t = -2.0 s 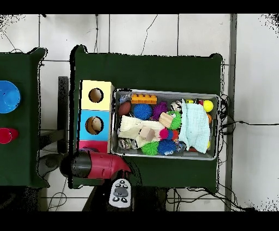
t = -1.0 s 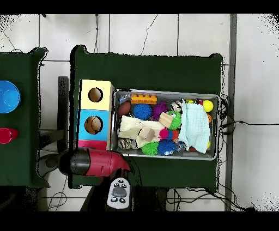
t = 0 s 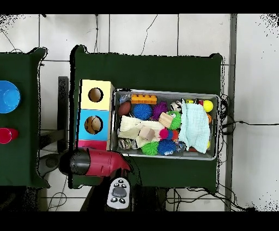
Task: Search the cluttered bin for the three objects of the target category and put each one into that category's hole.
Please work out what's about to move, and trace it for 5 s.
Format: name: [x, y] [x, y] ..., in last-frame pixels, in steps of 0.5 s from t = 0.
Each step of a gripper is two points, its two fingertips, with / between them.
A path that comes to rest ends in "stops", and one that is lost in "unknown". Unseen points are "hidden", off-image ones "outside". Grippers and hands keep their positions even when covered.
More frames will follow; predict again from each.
gripper: [93, 152]/[99, 154] [92, 153]/[92, 153] [85, 144]/[85, 144] [85, 140]/[85, 140] [94, 126]/[94, 126] [112, 107]/[112, 107] [116, 105]/[116, 105] [127, 106]/[127, 106] [142, 105]/[142, 105] [151, 102]/[151, 102] [152, 96]/[152, 96]

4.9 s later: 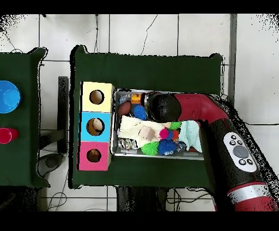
gripper: [152, 97]/[152, 97] [151, 96]/[151, 96] [150, 94]/[150, 94] [155, 89]/[155, 89] [165, 87]/[165, 87] [169, 90]/[169, 90] [166, 102]/[166, 102] [157, 109]/[157, 109] [150, 110]/[150, 110] [151, 112]/[151, 112] [152, 113]/[152, 113]

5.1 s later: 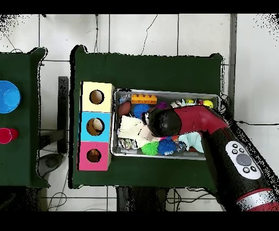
gripper: [152, 114]/[152, 114] [151, 117]/[151, 117] [170, 121]/[170, 121] [167, 124]/[167, 124] [157, 130]/[157, 130] [155, 117]/[155, 117] [160, 106]/[160, 106] [165, 103]/[165, 103] [168, 100]/[168, 100] [170, 94]/[170, 94] [176, 88]/[176, 88]

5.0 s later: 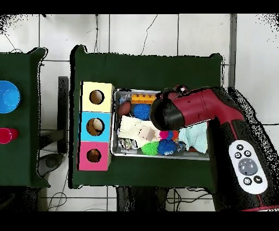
gripper: [175, 88]/[175, 88] [183, 89]/[183, 89] [187, 95]/[187, 95] [184, 106]/[184, 106] [184, 115]/[184, 115] [182, 116]/[183, 115] [177, 116]/[186, 114] [177, 117]/[185, 115] [174, 120]/[182, 118] [173, 118]/[181, 116] [178, 114]/[187, 113]

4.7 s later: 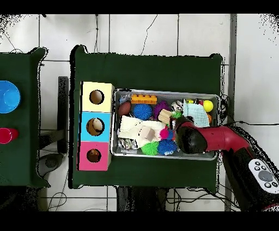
light blue cloth: [195, 126] [195, 126] [195, 126] [195, 126] [195, 126] [196, 126] [196, 127] [197, 127] [197, 127] [194, 127] [175, 126]
gripper: [174, 116]/[182, 115] [182, 113]/[191, 112] [185, 110]/[194, 109] [181, 112]/[190, 111] [180, 119]/[188, 118] [181, 125]/[189, 124] [183, 129]/[191, 127] [190, 130]/[190, 130] [194, 130]/[194, 130] [186, 130]/[186, 130] [159, 134]/[159, 134]

